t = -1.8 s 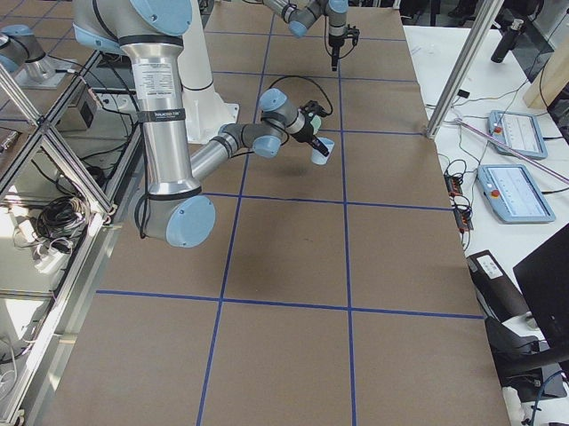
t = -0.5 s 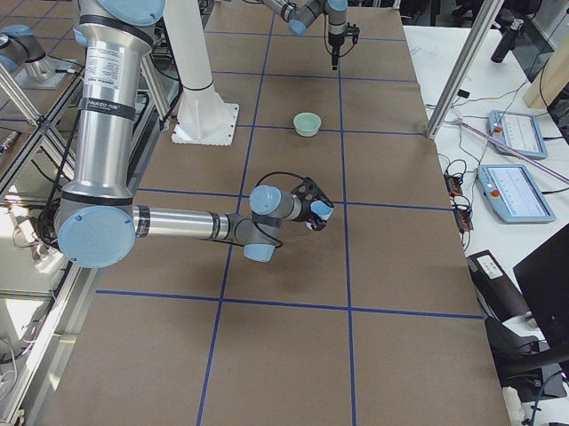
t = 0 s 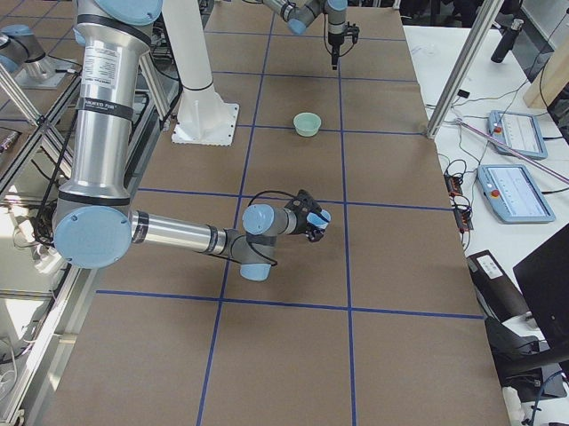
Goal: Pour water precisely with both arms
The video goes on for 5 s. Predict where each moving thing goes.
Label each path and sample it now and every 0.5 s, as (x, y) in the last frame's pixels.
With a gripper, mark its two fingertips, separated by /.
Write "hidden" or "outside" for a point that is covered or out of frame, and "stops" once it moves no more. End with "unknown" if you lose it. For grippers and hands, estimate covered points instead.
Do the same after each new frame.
light blue cup: (317, 223) (316, 225) (315, 228) (314, 231) (313, 233) (312, 237) (310, 241) (309, 242) (307, 243) (306, 244) hidden
robot's right gripper: (311, 217)/(323, 231) (309, 222)/(321, 235) (308, 223)/(320, 236) (308, 225)/(320, 238) (307, 228)/(320, 241) (306, 232)/(319, 245) (304, 234)/(318, 249) (301, 233)/(318, 251) (294, 233)/(311, 251) (297, 237)/(314, 257) (317, 239)/(332, 263)

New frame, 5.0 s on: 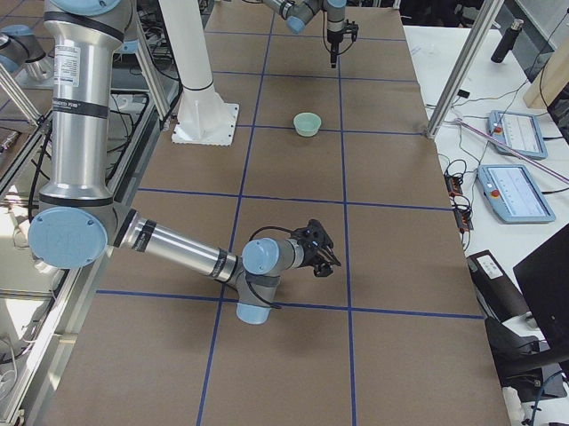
robot's left gripper: (340, 53)/(338, 65) (345, 47)/(342, 58) (350, 27)/(347, 38) (354, 1)/(350, 10) outside/(344, 1) outside outside (343, 6)/(342, 15) (334, 30)/(334, 39) (318, 59)/(319, 69) (311, 82)/(311, 94)
robot's right gripper: (318, 239)/(333, 263) (337, 242)/(349, 268) (367, 238)/(374, 266) (363, 248)/(367, 276) (348, 240)/(349, 268) (333, 258)/(338, 288) (326, 264)/(330, 295) (321, 259)/(325, 290) stops

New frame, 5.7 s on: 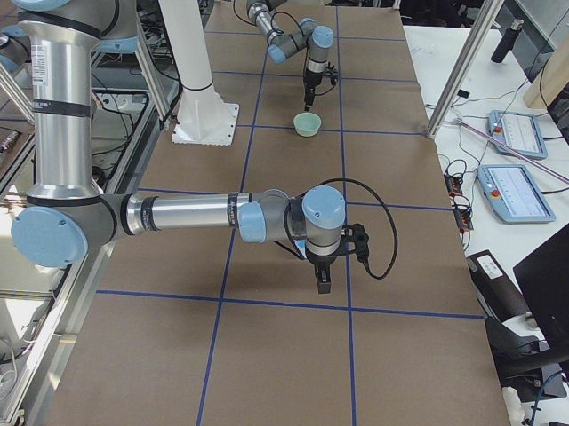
pale green bowl: (307, 124) (307, 124) (307, 124) (307, 124) (307, 124) (309, 125) (312, 120) (318, 112) (323, 94) (327, 73) (324, 60)
robot's left gripper: (310, 99)/(310, 109) (311, 104)/(311, 111) (312, 109)/(313, 115) (312, 111)/(312, 115) (311, 111)/(312, 115) (311, 113)/(311, 113) (312, 110)/(312, 111) (317, 104)/(317, 104) (327, 82)/(327, 82) (330, 60)/(330, 60) (329, 42)/(329, 42)

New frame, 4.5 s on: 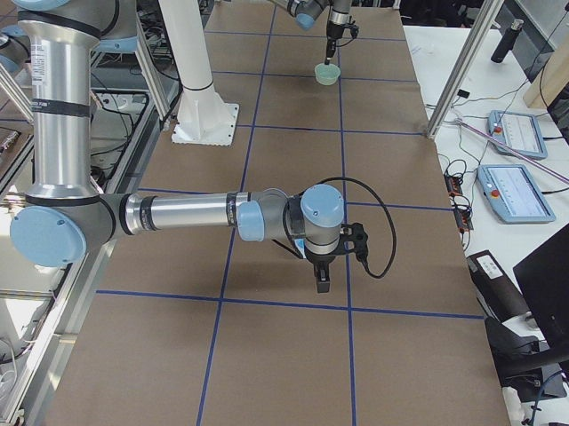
pale green bowl: (327, 74) (324, 61) (321, 49) (317, 49) stops
robot's left gripper: (330, 62)/(330, 62) (329, 43)/(329, 43) (326, 36)/(326, 36) (321, 36)/(321, 36) (320, 36)/(320, 36) (323, 29)/(322, 35) (337, 4)/(334, 11) outside outside stops
robot's right gripper: (318, 256)/(322, 286) (318, 255)/(322, 285) (317, 254)/(321, 285) (315, 253)/(319, 284) (315, 253)/(319, 284) (315, 253)/(319, 284) (315, 255)/(319, 286) (312, 259)/(316, 290) (310, 261)/(313, 292) stops

